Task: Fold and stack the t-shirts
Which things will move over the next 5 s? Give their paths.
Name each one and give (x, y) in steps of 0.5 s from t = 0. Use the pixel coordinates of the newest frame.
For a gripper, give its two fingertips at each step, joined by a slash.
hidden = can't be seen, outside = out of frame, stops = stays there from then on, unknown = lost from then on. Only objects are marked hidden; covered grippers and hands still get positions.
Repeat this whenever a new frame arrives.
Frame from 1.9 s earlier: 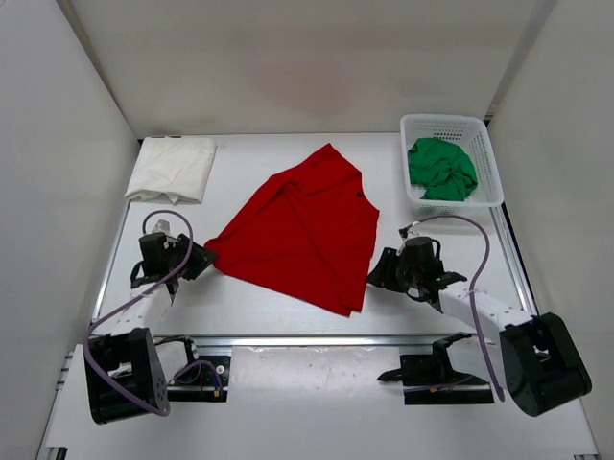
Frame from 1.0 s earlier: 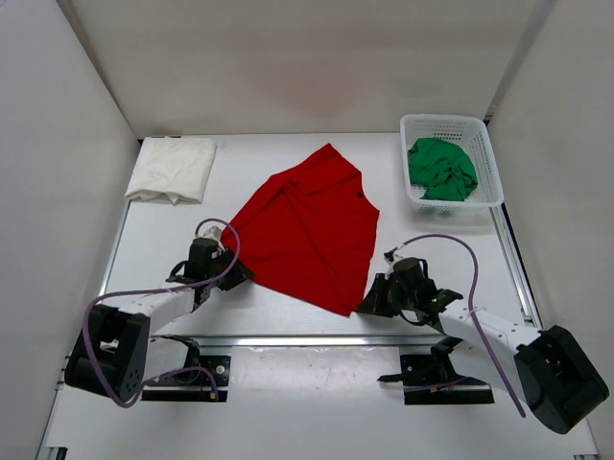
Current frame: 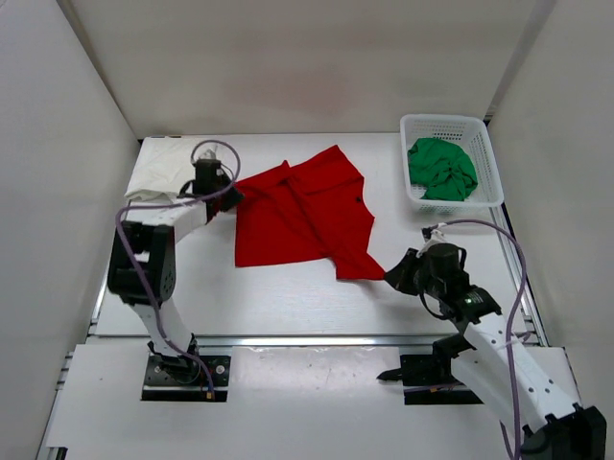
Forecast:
red t-shirt: (306, 215) (301, 216) (297, 217) (297, 217) (301, 212) (293, 192) (317, 164) (301, 118) (295, 115) (304, 199) (306, 223)
robot's left gripper: (243, 198)/(244, 197) (227, 266)/(242, 257) (234, 282)/(242, 277) (238, 278)/(242, 273) (237, 259)/(237, 259) (187, 129)/(187, 129) (179, 132)/(179, 132) (189, 92)/(189, 92) (154, 93)/(154, 93) (196, 244)/(196, 244) (203, 256)/(203, 256)
robot's right gripper: (385, 276)/(385, 276) (379, 280)/(379, 280) (376, 282)/(376, 282) (375, 281)/(375, 281) (377, 279)/(377, 279) (404, 158)/(404, 158) (438, 81)/(438, 81) (410, 69)/(410, 69) (438, 71)/(438, 71) (400, 264)/(400, 264) (397, 279)/(397, 279)

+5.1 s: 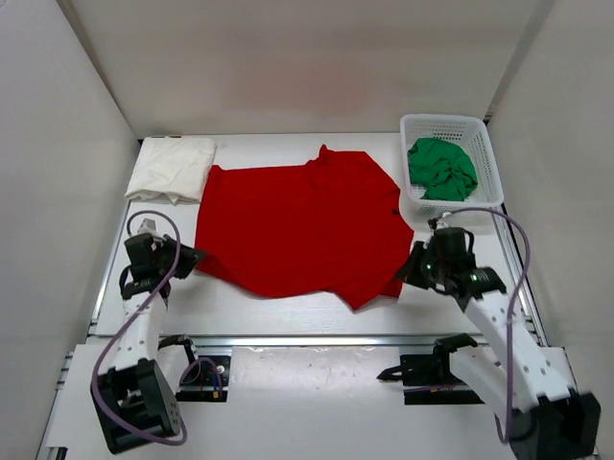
red t-shirt: (306, 224) (304, 212) (303, 209) (303, 208) (303, 208) (304, 212) (307, 234) stops
robot's left gripper: (204, 252)/(204, 252) (196, 232)/(196, 232) (193, 226)/(196, 219) (194, 251)/(199, 241) (203, 261)/(208, 250) (203, 255)/(203, 255) (198, 287)/(209, 267) (222, 253)/(227, 249) (274, 262)/(276, 261) (261, 270)/(262, 269) (263, 271)/(264, 271)
robot's right gripper: (396, 275)/(396, 275) (394, 215)/(394, 215) (384, 192)/(384, 192) (395, 213)/(395, 213) (401, 246)/(409, 251) (405, 255)/(405, 255) (406, 281)/(413, 288) (390, 250)/(390, 250) (365, 259)/(372, 261) (360, 255)/(360, 255) (337, 222)/(343, 225)

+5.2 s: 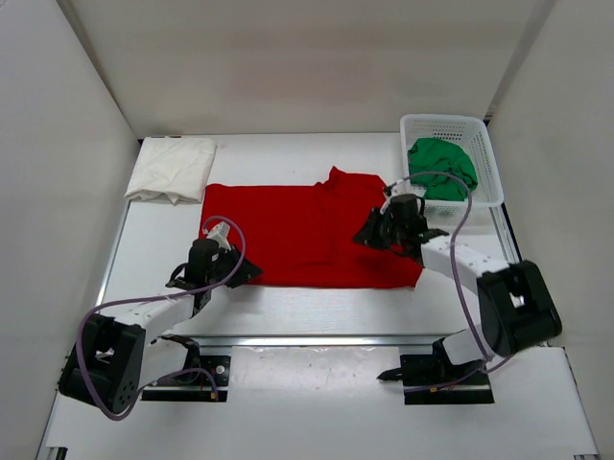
red t-shirt: (307, 233) (306, 239) (306, 243) stops
robot's left gripper: (260, 271)/(261, 270) (236, 280)/(237, 279) (243, 262)/(245, 260) (285, 247)/(287, 246) (284, 245)/(286, 245) (303, 231)/(305, 230) (287, 235)/(288, 234) (287, 236)/(289, 235) (281, 234)/(283, 234) (270, 240)/(272, 239) (263, 231)/(265, 230)
robot's right gripper: (354, 239)/(355, 240) (401, 279)/(401, 279) (391, 252)/(392, 252) (361, 167)/(363, 168) (366, 184)/(378, 185) (362, 177)/(363, 177) (362, 160)/(371, 161) (364, 186)/(375, 187) (361, 182)/(361, 182) (354, 219)/(361, 217) (379, 204)/(383, 204)

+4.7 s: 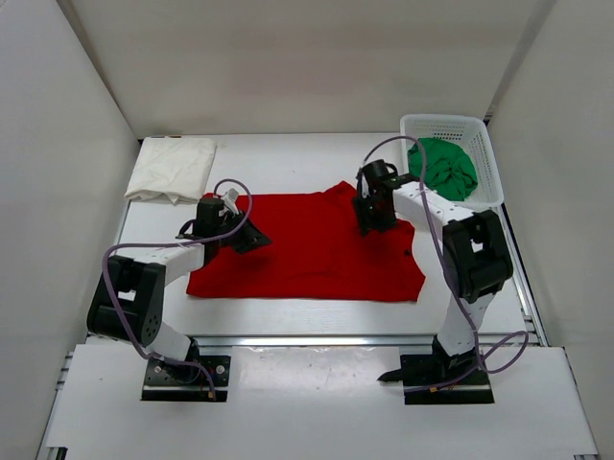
robot's left gripper: (269, 241)/(270, 240) (263, 232)/(265, 231) (262, 234)/(264, 232) (246, 221)/(248, 219) (227, 218)/(227, 218) (204, 207)/(204, 207) (192, 208)/(200, 201) (194, 206)/(204, 198) (200, 197)/(211, 191) (203, 197)/(207, 194) (205, 196)/(205, 196)
robot's right gripper: (364, 234)/(377, 230) (369, 203)/(376, 204) (348, 181)/(349, 181) (359, 199)/(367, 198) (331, 194)/(338, 191) (332, 194)/(338, 191) (336, 194)/(340, 193) (341, 182)/(341, 182) (365, 170)/(365, 170) (383, 165)/(383, 165) (383, 165)/(383, 165)

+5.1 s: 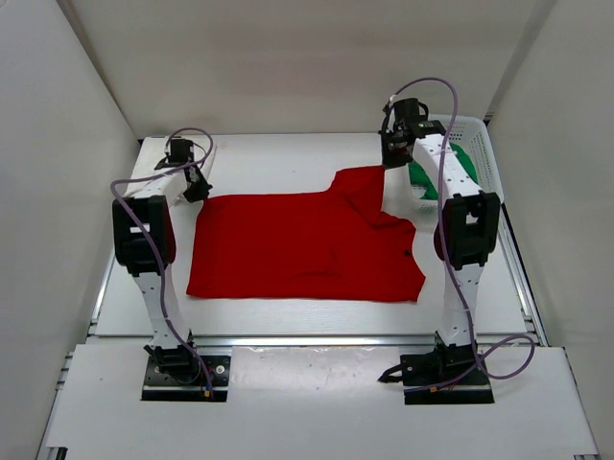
red t-shirt: (306, 242) (306, 253) (306, 259) (307, 261) (307, 263) (307, 263) (307, 263) (307, 264) (305, 263) (296, 258) (295, 257)
robot's left gripper: (205, 196)/(205, 196) (195, 214)/(195, 214) (199, 230)/(199, 230) (193, 254)/(202, 246) (202, 237)/(209, 230) (210, 245)/(216, 238) (208, 249)/(212, 243) (235, 228)/(240, 223) (230, 232)/(234, 227) (224, 228)/(227, 223) (264, 239)/(268, 236)
robot's right gripper: (384, 167)/(384, 167) (402, 200)/(402, 200) (412, 237)/(412, 237) (409, 271)/(412, 271) (363, 249)/(369, 248) (356, 249)/(360, 249) (350, 281)/(350, 281) (381, 230)/(385, 231) (392, 230)/(394, 232) (393, 223)/(396, 224) (388, 223)/(393, 226)

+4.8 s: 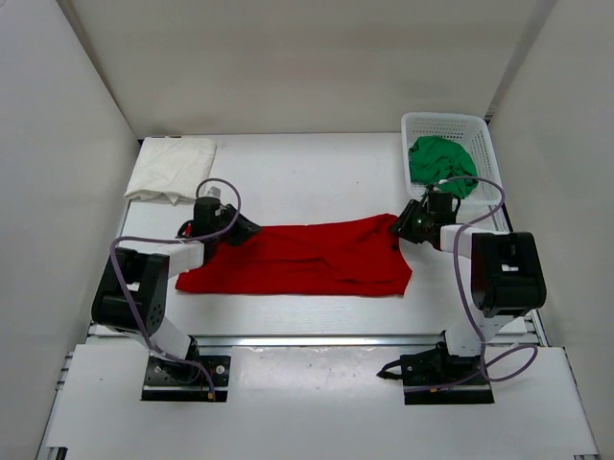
robot's left gripper: (256, 231)/(260, 227) (261, 248)/(265, 245) (262, 248)/(266, 244) (259, 248)/(262, 244) (258, 248)/(262, 245) (258, 248)/(261, 245) (243, 249)/(245, 246) (235, 250)/(237, 247) (281, 254)/(285, 252) (325, 262)/(333, 258) (333, 260)/(340, 255)
robot's right gripper: (390, 228)/(394, 230) (386, 223)/(388, 224) (385, 218)/(389, 221) (387, 216)/(391, 218) (385, 215)/(388, 216) (384, 212)/(385, 213) (390, 212)/(390, 212) (394, 196)/(395, 197) (390, 219)/(390, 219) (379, 244)/(384, 245) (383, 247)/(387, 249)

